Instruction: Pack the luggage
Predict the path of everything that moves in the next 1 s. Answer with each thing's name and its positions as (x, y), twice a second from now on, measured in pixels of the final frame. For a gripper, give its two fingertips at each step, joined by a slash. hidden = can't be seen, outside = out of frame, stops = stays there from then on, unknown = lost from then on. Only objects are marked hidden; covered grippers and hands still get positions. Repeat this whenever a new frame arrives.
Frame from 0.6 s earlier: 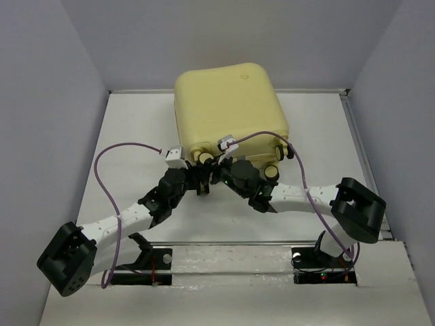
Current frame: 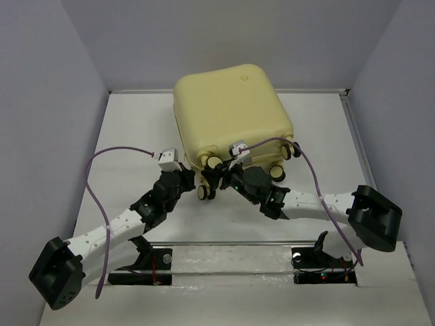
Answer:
robot's left gripper: (192, 170)/(192, 170) (167, 162)/(167, 162) (147, 142)/(165, 135)
robot's right gripper: (201, 170)/(213, 164) (219, 183)/(229, 175) (209, 187)/(221, 177)

